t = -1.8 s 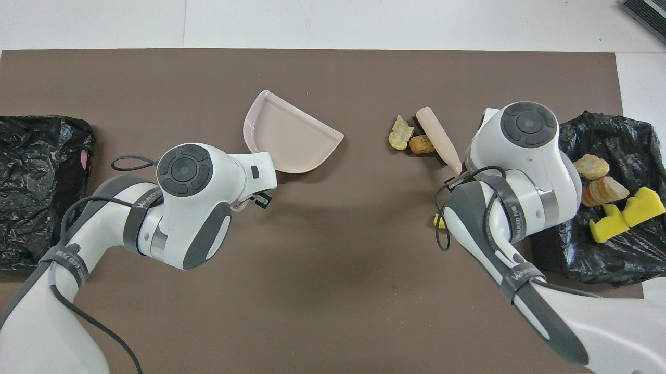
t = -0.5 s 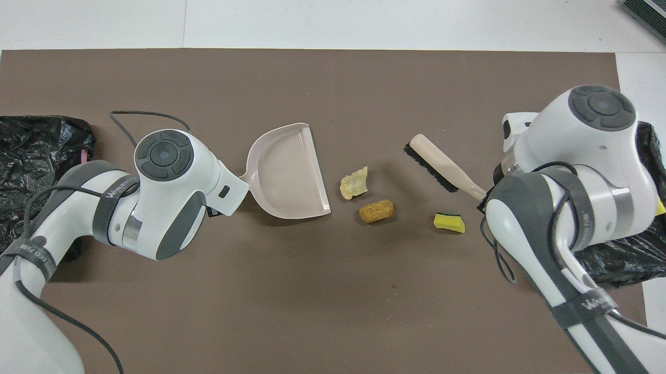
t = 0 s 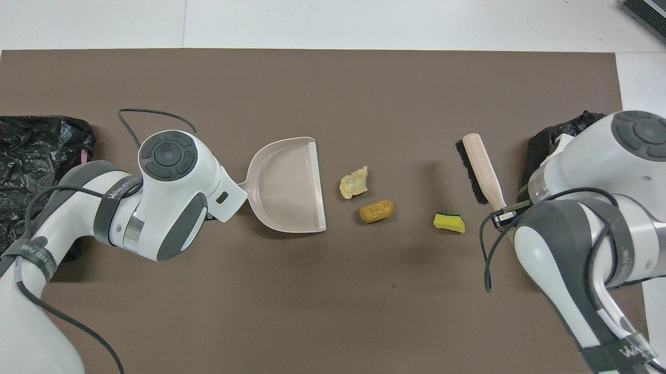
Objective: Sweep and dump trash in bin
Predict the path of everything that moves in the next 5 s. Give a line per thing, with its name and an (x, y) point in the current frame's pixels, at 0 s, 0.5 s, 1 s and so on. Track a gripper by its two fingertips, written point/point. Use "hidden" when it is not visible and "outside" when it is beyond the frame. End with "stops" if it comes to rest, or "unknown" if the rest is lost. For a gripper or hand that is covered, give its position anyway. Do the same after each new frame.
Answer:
beige dustpan: (276, 186) (276, 187) (276, 187) (276, 187) (276, 187) (276, 187) (267, 181) (257, 177) (255, 191) stops
beige hand brush: (490, 185) (492, 239) (470, 244) (415, 223) (358, 221) (304, 225) (349, 213) (363, 222) (382, 220) (347, 233) (325, 238)
pale food scrap: (354, 184) (354, 184) (354, 184) (350, 185) (320, 191) (266, 198) (265, 193) (255, 190) (252, 205) stops
brown nugget: (376, 211) (376, 211) (376, 211) (371, 212) (333, 218) (280, 215) (282, 209) (274, 205) (271, 219) stops
yellow sponge piece: (448, 222) (448, 222) (441, 218) (390, 190) (336, 184) (280, 186) (321, 179) (341, 203) (344, 201) (322, 207) (299, 211)
robot's left gripper: (216, 197)/(215, 184) (216, 198)/(215, 185) (216, 199)/(215, 186) (216, 200)/(215, 186) (216, 200)/(215, 187) (216, 201)/(215, 188) (208, 197)/(206, 183) (196, 195)/(194, 181) (195, 209)/(192, 195) stops
robot's right gripper: (514, 225)/(502, 228) (507, 279)/(496, 280) (472, 277)/(461, 277) (424, 252)/(413, 252) (364, 255)/(354, 256) (315, 260)/(304, 262) (362, 249)/(351, 251) (379, 265)/(367, 267) (396, 257)/(385, 259) (366, 265)/(356, 268) (317, 277)/(307, 278)

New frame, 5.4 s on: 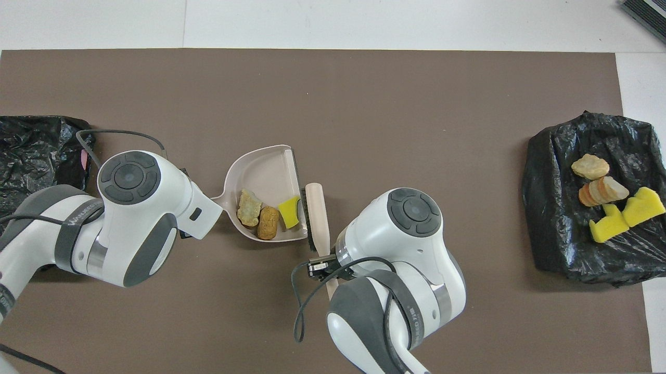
beige dustpan: (254, 195) (231, 185) (170, 197) (80, 205) (4, 215) (2, 226) hidden hidden hidden hidden (8, 116)
beige hand brush: (321, 237) (327, 250) (314, 286) (300, 309) (297, 315) stops
pale food scrap: (249, 208) (227, 200) (165, 212) (78, 223) (4, 232) hidden hidden hidden (3, 201) stops
brown nugget: (267, 222) (248, 214) (190, 225) (107, 235) (34, 241) hidden hidden hidden (33, 229) stops
yellow sponge piece: (289, 212) (269, 202) (210, 211) (129, 215) (55, 217) hidden hidden (1, 218) hidden hidden hidden
robot's left gripper: (194, 213)/(191, 199) (173, 206)/(170, 192) (92, 221)/(90, 205) outside outside outside outside outside outside outside outside
robot's right gripper: (334, 274)/(323, 276) (344, 285)/(332, 287) (328, 331)/(316, 333) (305, 356)/(293, 356) (310, 352)/(286, 354) (337, 329)/(290, 334) (404, 282)/(352, 295) (509, 216)/(459, 235) (583, 198)/(528, 212) (635, 193)/(577, 191) (654, 189)/(593, 185)

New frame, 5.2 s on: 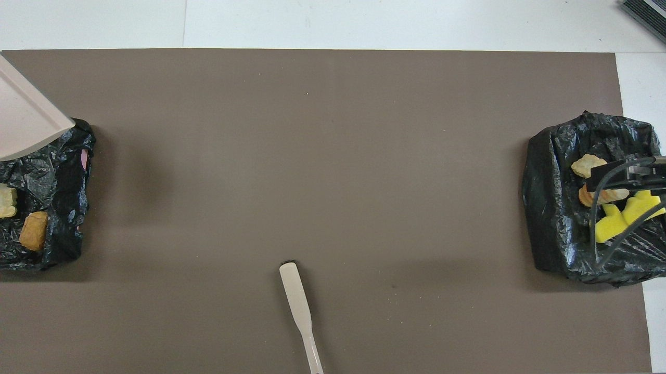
beige dustpan: (8, 116) (48, 110) (115, 116) (214, 127) (279, 142) (295, 151) (310, 160) (312, 166) stops
robot's left gripper: outside outside (86, 183)/(67, 178) (197, 190)/(180, 187) (274, 197)/(260, 194) (302, 204)/(288, 203) (308, 211)/(294, 210) (309, 216)/(295, 215) (314, 216)/(278, 215) (283, 197)/(242, 200) (203, 195)/(154, 199)

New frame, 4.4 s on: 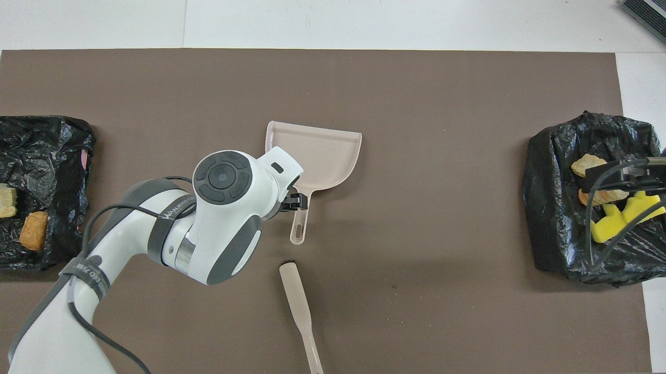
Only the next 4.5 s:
robot's left gripper: (294, 205)/(254, 206) (229, 188)/(182, 193) (175, 211)/(126, 213) (113, 229)/(64, 232) (29, 231)/outside outside (15, 193)/outside (27, 183)/outside (31, 187)/outside (32, 189)/outside

